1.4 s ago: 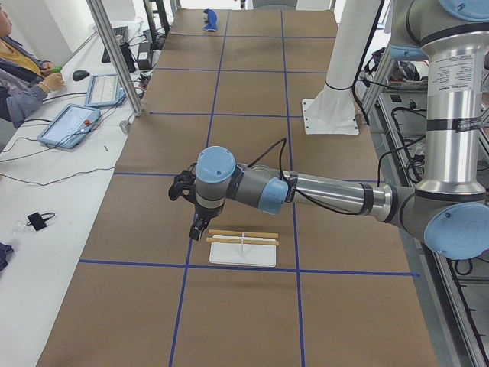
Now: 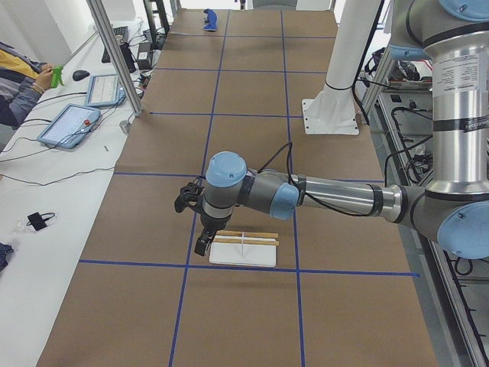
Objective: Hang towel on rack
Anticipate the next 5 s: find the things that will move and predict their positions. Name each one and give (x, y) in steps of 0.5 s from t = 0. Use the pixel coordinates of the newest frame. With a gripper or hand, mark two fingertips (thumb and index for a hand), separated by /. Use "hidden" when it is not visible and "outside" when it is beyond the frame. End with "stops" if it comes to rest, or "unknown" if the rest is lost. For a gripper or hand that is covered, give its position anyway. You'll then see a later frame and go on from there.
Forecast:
robot's right gripper: (241, 12)/(236, 6) (242, 13)/(236, 7) (232, 14)/(229, 7) (220, 9)/(218, 2) (218, 10)/(217, 2) (218, 14)/(218, 5) (214, 16)/(217, 8) (212, 15)/(216, 6) (212, 13)/(217, 4) (211, 15)/(217, 8) (204, 13)/(212, 8)

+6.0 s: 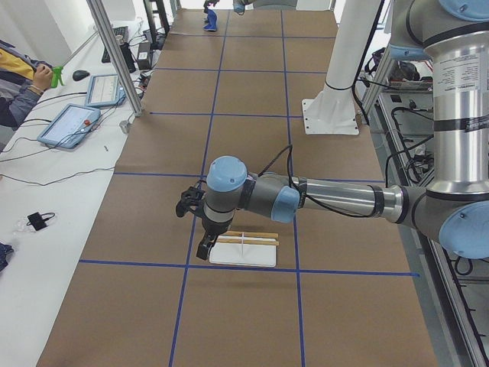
blue towel: (210, 21) (210, 21) (210, 21) (210, 20) (209, 20) (209, 20) (206, 17) (203, 13) (200, 13) (201, 23) (202, 31)
human hand on the left: (48, 68)/(53, 70) (47, 74)/(52, 78) (47, 80)/(52, 85) (46, 81)/(52, 86) (46, 79)/(51, 84) (46, 77)/(50, 83) (47, 76)/(51, 81) (47, 76)/(53, 78) (48, 74)/(54, 76) stops
human hand on the right: (47, 65)/(52, 68) (49, 64)/(51, 69) (51, 63)/(51, 69) (54, 58)/(54, 62) (57, 52)/(59, 50) (60, 46)/(64, 39) (85, 36)/(90, 27) (114, 25)/(120, 14) (129, 19)/(135, 9) (109, 22)/(115, 21) (88, 31)/(93, 36)
robot's left gripper: (204, 256)/(218, 232) (204, 256)/(217, 232) (204, 256)/(218, 232) (204, 256)/(218, 232) (204, 255)/(217, 231) (204, 255)/(218, 231) (205, 254)/(218, 230) (209, 244)/(222, 220) (208, 217)/(216, 191) (206, 177)/(208, 151) (209, 136)/(207, 112)
robot's right gripper: (206, 14)/(213, 10) (208, 15)/(215, 12) (208, 17)/(215, 13) (210, 17)/(214, 15) (211, 16)/(212, 16) (208, 15)/(209, 15) (204, 10)/(204, 10) (198, 2)/(198, 1) (196, 5)/(197, 4) (197, 13)/(198, 13) (196, 22)/(197, 21)

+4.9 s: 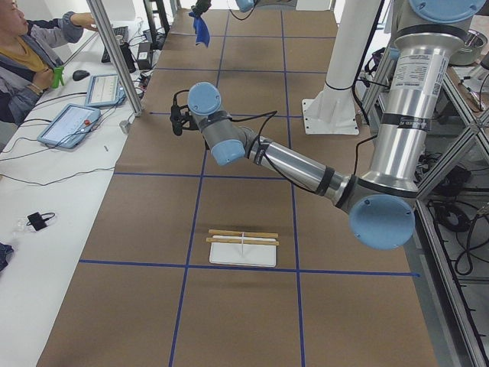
blue towel: (201, 30) (206, 36) (211, 41) (214, 42) (217, 43) (218, 45) (219, 47) (220, 48) (223, 48) (226, 50) (227, 54)
human hand on the left: (49, 71)/(54, 73) (45, 70)/(50, 73) (40, 70)/(46, 73) (44, 74)/(49, 78) (47, 78)/(52, 83) (45, 75)/(50, 79) (42, 72)/(47, 75) (40, 69)/(45, 72) stops
human hand on the right: (95, 24)/(101, 30) (70, 46)/(73, 52) (45, 67)/(46, 75) (47, 67)/(49, 75) (48, 67)/(52, 74) (47, 67)/(51, 74) stops
robot's left gripper: (208, 146)/(206, 121) (208, 128)/(207, 104) (211, 113)/(210, 90) (224, 96)/(216, 76) (231, 83)/(216, 69) (237, 74)/(221, 63) (242, 68)/(226, 58) (241, 65)/(225, 55) (239, 64)/(223, 54) stops
robot's right gripper: (197, 20)/(197, 20) (198, 25)/(198, 25) (207, 31)/(207, 31) (213, 33)/(214, 32) (213, 33)/(214, 33) (214, 36)/(214, 36) (214, 37)/(214, 37) (216, 40)/(217, 39) (221, 39)/(222, 39) stops

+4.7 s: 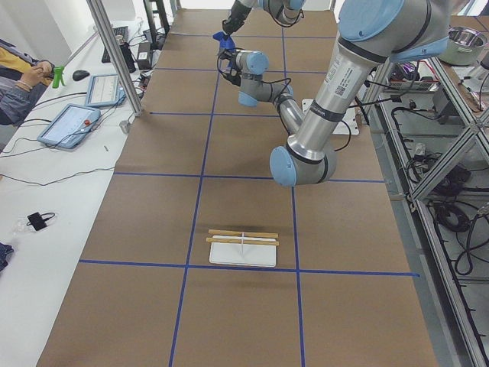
blue towel: (227, 50) (227, 57) (228, 63) (226, 70) (207, 86) (201, 123) (196, 160) (193, 193) (205, 203) (218, 213) (225, 219)
robot's left gripper: (238, 64)/(222, 54) (235, 63)/(223, 56) (229, 59)/(229, 59) (227, 66)/(227, 66) (206, 79)/(206, 79) (170, 120)/(170, 120) (165, 154)/(165, 154) (187, 180)/(187, 180) (196, 195)/(196, 194) (214, 201)/(214, 201) (227, 212)/(227, 212)
robot's right gripper: (224, 41)/(224, 41) (224, 40)/(224, 40) (224, 40)/(224, 40) (220, 36)/(227, 35) (222, 28)/(233, 25) (223, 29)/(233, 24) (225, 29)/(234, 22) (231, 29)/(236, 19) (233, 25)/(235, 15) (232, 21)/(233, 11) (232, 20)/(233, 10)

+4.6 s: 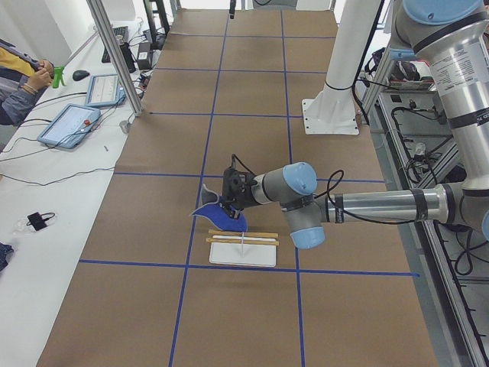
blue towel: (219, 214) (226, 219) (231, 225) (235, 233) (240, 240) (243, 244) stops
robot's left gripper: (216, 203)/(216, 202) (229, 214)/(229, 213) (237, 228)/(237, 227) (243, 249)/(243, 248) (244, 257)/(243, 247) (245, 267)/(241, 239) (223, 283)/(224, 254) (169, 276)/(176, 247) (161, 258)/(170, 230) (175, 258)/(185, 231) (188, 258)/(196, 231)
robot's right gripper: (232, 21)/(233, 11) (232, 20)/(233, 10) (232, 20)/(233, 10) (231, 20)/(233, 10) (230, 19)/(232, 9) (230, 17)/(232, 8) (228, 13)/(230, 3) (225, 9)/(227, 0) (224, 9)/(225, 1) (236, 8)/(235, 2) (241, 9)/(239, 3)

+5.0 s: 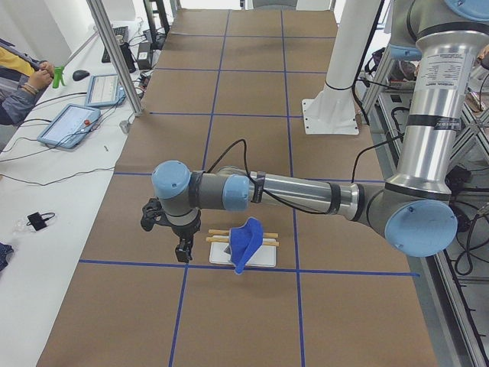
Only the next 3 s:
human hand on the left: (45, 71)/(51, 74) (45, 71)/(51, 74) (45, 69)/(50, 72) (44, 65)/(50, 69) outside outside (34, 50)/(37, 46)
robot's left gripper: (188, 258)/(196, 231) (193, 257)/(201, 230) (194, 256)/(201, 230) (195, 251)/(202, 224) (194, 249)/(201, 222) (192, 245)/(200, 219) (192, 242)/(200, 216)
robot's right gripper: (241, 9)/(239, 3) (241, 15)/(238, 7) (239, 16)/(236, 9) (239, 16)/(236, 10) (240, 17)/(237, 11) (240, 21)/(238, 17) (237, 16)/(234, 12)

